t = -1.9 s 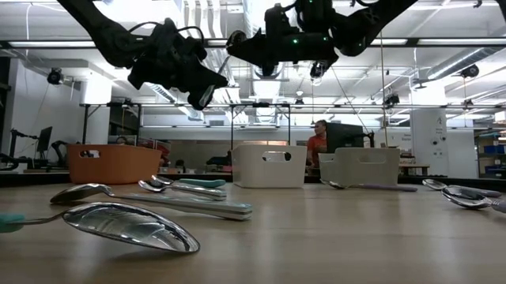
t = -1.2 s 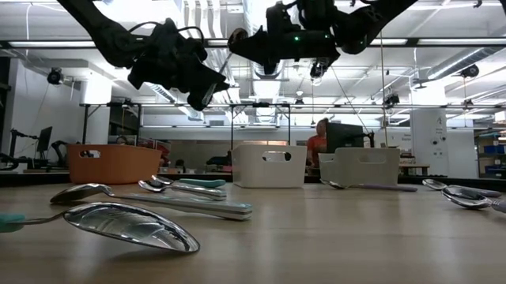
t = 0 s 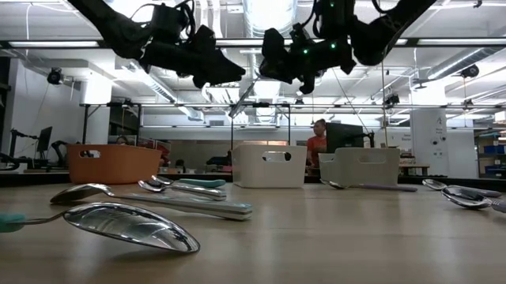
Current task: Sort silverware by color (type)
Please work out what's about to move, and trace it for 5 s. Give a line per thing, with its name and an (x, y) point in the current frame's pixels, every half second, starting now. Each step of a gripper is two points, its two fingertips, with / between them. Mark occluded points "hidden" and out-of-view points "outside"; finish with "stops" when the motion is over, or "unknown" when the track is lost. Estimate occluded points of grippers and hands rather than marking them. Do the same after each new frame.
silver spoon: (247, 92) (247, 92) (247, 92) (247, 92) (245, 90) (202, 108) (160, 125) (117, 143) hidden hidden hidden
robot's left gripper: (240, 79)/(243, 74) (250, 89)/(254, 87) (249, 91)/(251, 91) (250, 89)/(252, 88) (245, 91)/(245, 91) (174, 110)/(174, 110) (121, 131)/(121, 131) (115, 143)/(115, 143) (119, 154)/(119, 154) (115, 159)/(117, 159) (116, 159)/(118, 160)
robot's right gripper: (261, 73)/(261, 73) (259, 72)/(259, 72) (263, 74)/(263, 74) (263, 72)/(263, 72) (262, 76)/(265, 79) (275, 84)/(281, 87) (290, 96)/(296, 97) stops

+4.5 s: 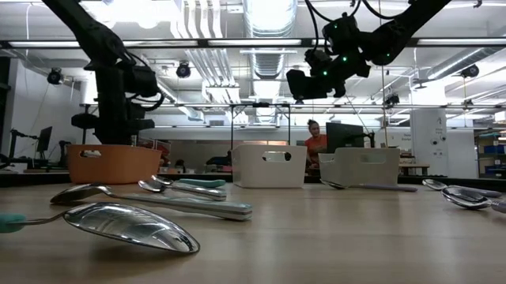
purple-handled spoon: (369, 186) (369, 186) (369, 186) (369, 186) (369, 186) (369, 186) (369, 186) (369, 186) (369, 185) (365, 177) (337, 142)
robot's left gripper: (115, 159)/(117, 159) (116, 159)/(118, 160) (117, 157)/(123, 158) (180, 111)/(184, 109) (197, 100)/(198, 97) (198, 99)/(200, 96) (200, 97)/(201, 94) (202, 95)/(203, 92) (202, 94)/(204, 91) stops
robot's right gripper: (293, 98)/(298, 99) (293, 98)/(298, 98) (294, 99)/(298, 99) (287, 95)/(290, 98) (293, 104)/(296, 108) (371, 145)/(375, 146) (371, 172)/(378, 172) (376, 192)/(381, 190) (373, 194)/(374, 194) (368, 184)/(369, 183) (347, 148)/(349, 149)

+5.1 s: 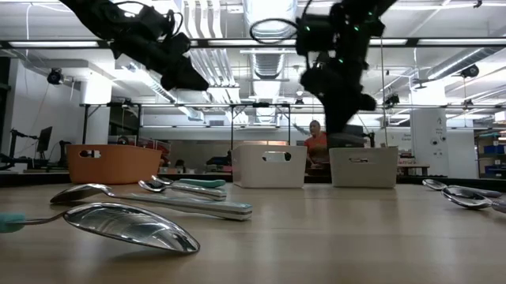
purple-handled spoon: (330, 134) (275, 118) (263, 129) (268, 136) hidden hidden hidden hidden hidden hidden hidden
robot's right gripper: (332, 137)/(334, 138) (276, 119)/(278, 120) (265, 129)/(268, 130) (267, 136)/(271, 137) (267, 153)/(270, 154) (265, 166)/(269, 166) (267, 171)/(271, 171) (265, 165)/(273, 166) (264, 122)/(270, 123) (284, 106)/(288, 108) (330, 133)/(334, 134)

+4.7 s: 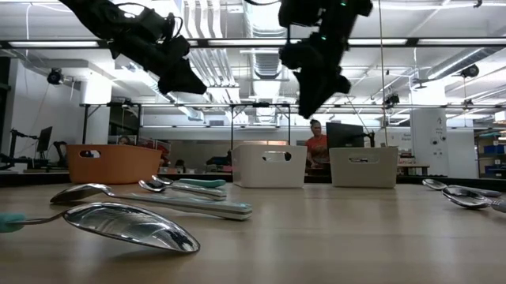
robot's left gripper: (203, 93)/(204, 90) (203, 93)/(205, 89) (205, 91)/(207, 88) (207, 91)/(208, 87) stops
robot's right gripper: (303, 117)/(307, 118) (345, 143)/(349, 142) (364, 158)/(368, 157) (377, 163)/(382, 162) (407, 166)/(411, 165) (433, 138)/(435, 138) outside outside outside outside outside

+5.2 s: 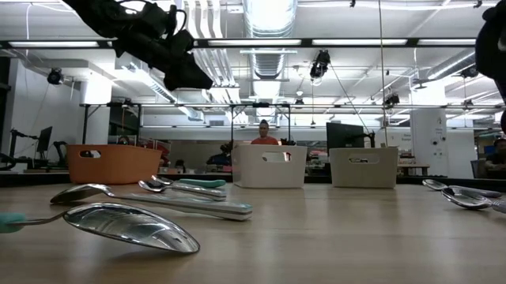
teal-handled spoon: hidden (479, 142) (353, 84) (299, 86) (267, 84) (269, 78) (278, 78) (286, 77) (318, 99) (345, 120) (357, 137)
robot's right gripper: outside outside (349, 80)/(350, 82) (283, 71)/(283, 72) (266, 78)/(267, 78) (266, 72)/(267, 72) (269, 72)/(270, 72) (285, 75)/(286, 75) (302, 95)/(303, 96) (343, 123)/(344, 123) (352, 136)/(354, 137)

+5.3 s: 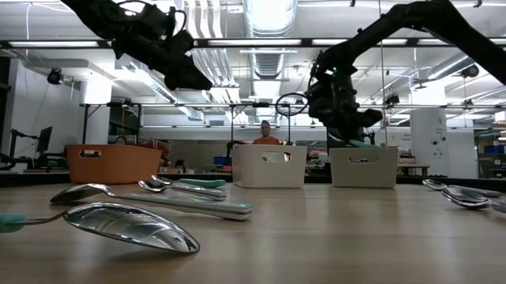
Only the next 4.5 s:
teal-handled spoon: (354, 143) (355, 144) (355, 144) (344, 131) (293, 80) (281, 75) (269, 73) (259, 74) (256, 68) (258, 52)
robot's left gripper: (209, 88)/(210, 86) (209, 89)/(209, 87) (209, 89)/(210, 87) (208, 90)/(209, 87) (214, 90)/(215, 86) (221, 78)/(221, 74) (235, 76)/(235, 72) (257, 97)/(254, 90) (258, 87)/(257, 85) (260, 68)/(259, 65)
robot's right gripper: (352, 142)/(353, 142) (355, 144)/(357, 144) (356, 145)/(357, 145) (341, 130)/(342, 130) (293, 79)/(294, 80) (277, 79)/(277, 79) (271, 70)/(271, 70) (256, 72)/(257, 72) (254, 67)/(255, 69) (248, 49)/(250, 54)

